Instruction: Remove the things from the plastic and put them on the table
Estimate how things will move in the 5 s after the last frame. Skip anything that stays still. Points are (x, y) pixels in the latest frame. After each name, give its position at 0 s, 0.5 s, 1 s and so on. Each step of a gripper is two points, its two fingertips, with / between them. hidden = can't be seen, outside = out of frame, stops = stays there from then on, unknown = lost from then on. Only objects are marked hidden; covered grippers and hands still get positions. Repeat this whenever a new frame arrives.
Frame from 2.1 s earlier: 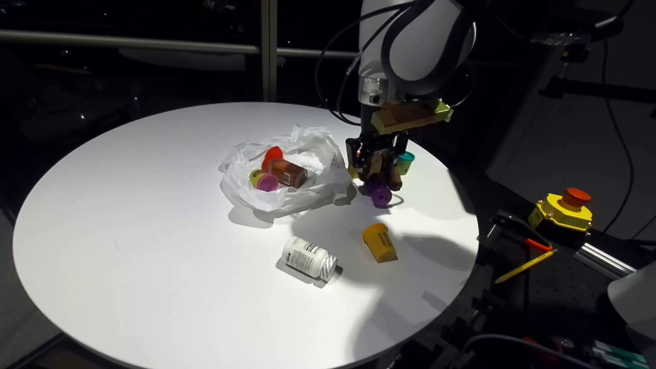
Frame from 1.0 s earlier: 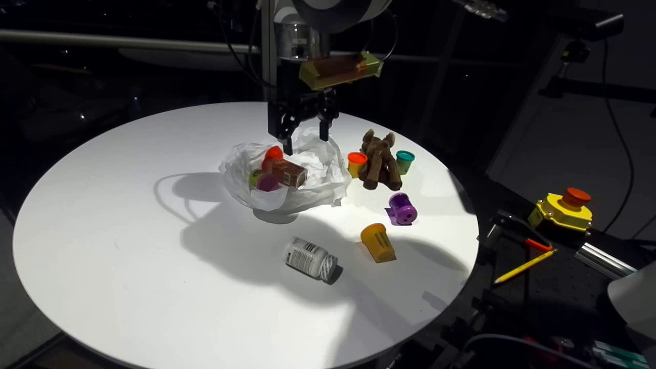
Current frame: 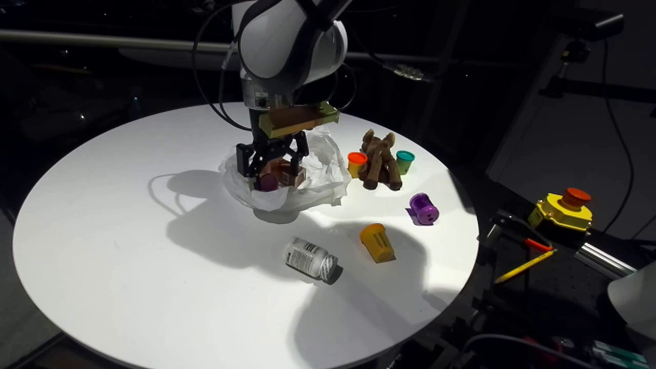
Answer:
purple tub: (423, 209) (430, 209) (429, 209) (425, 209) (419, 209) (412, 209) (406, 209) stops
yellow Play-Doh tub with magenta lid: (263, 181) (264, 181) (262, 181) (259, 179) (259, 179) (260, 179) (261, 178) (263, 178) (264, 163) (268, 147) (310, 171)
gripper: (293, 176)/(260, 189) (283, 179)/(265, 187) (283, 189)/(280, 190) (282, 177)/(262, 185) (282, 171)/(248, 184) (277, 171)/(243, 183) (278, 167)/(245, 180) (278, 173)/(252, 183) (273, 173)/(258, 179) (274, 145)/(258, 150) (322, 173)/(306, 181)

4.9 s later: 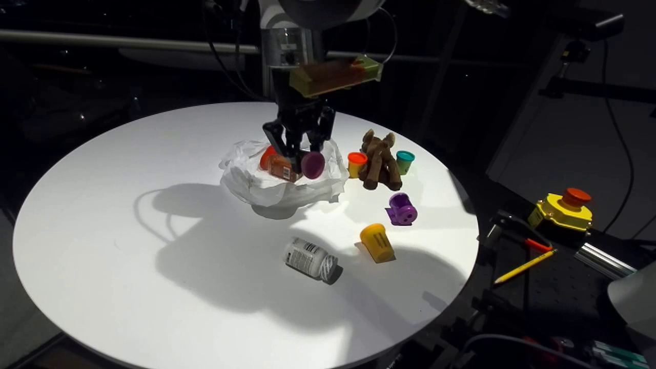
yellow Play-Doh tub with magenta lid: (308, 163) (330, 222) (329, 231) (327, 235) stops
brown spice bottle with red cap: (282, 167) (283, 167) (283, 167) (283, 167) (283, 167) (283, 167) (283, 167) (283, 167) (280, 161) (271, 144) (241, 196)
gripper: (315, 164)/(299, 171) (337, 221)/(323, 233) (334, 224)/(308, 246) (313, 152)/(282, 174) (307, 145)/(280, 165) (304, 137)/(279, 156) (299, 144)/(273, 160) (302, 158)/(281, 171) (296, 163)/(282, 171) (287, 141)/(272, 148) (262, 185)/(245, 198)

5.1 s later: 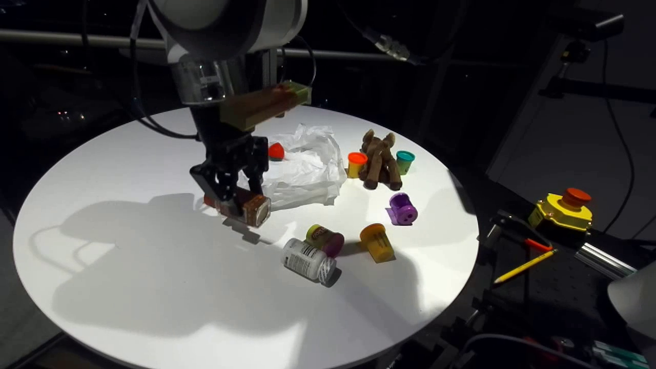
brown spice bottle with red cap: (237, 204) (225, 224) stops
red toy strawberry: (276, 152) (276, 152) (276, 152) (276, 152) (276, 152) (276, 152) (276, 150) (276, 138) (291, 121) (320, 134) (350, 169)
gripper: (258, 196)/(241, 210) (242, 219)/(223, 236) (262, 153)/(225, 169) (302, 143)/(269, 150) (295, 142)/(262, 145) (293, 151)/(260, 153) (289, 153)/(268, 155) (284, 144)/(266, 144) (296, 117)/(277, 117) (338, 136)/(319, 138) (375, 186)/(358, 191)

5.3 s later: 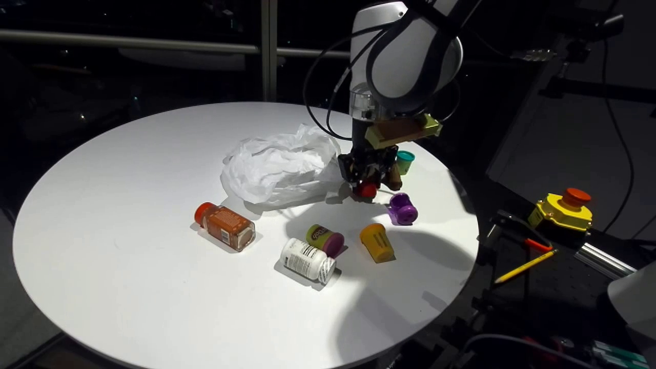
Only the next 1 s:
gripper: (375, 187)/(357, 193) (387, 137)/(355, 150) (408, 88)/(380, 102)

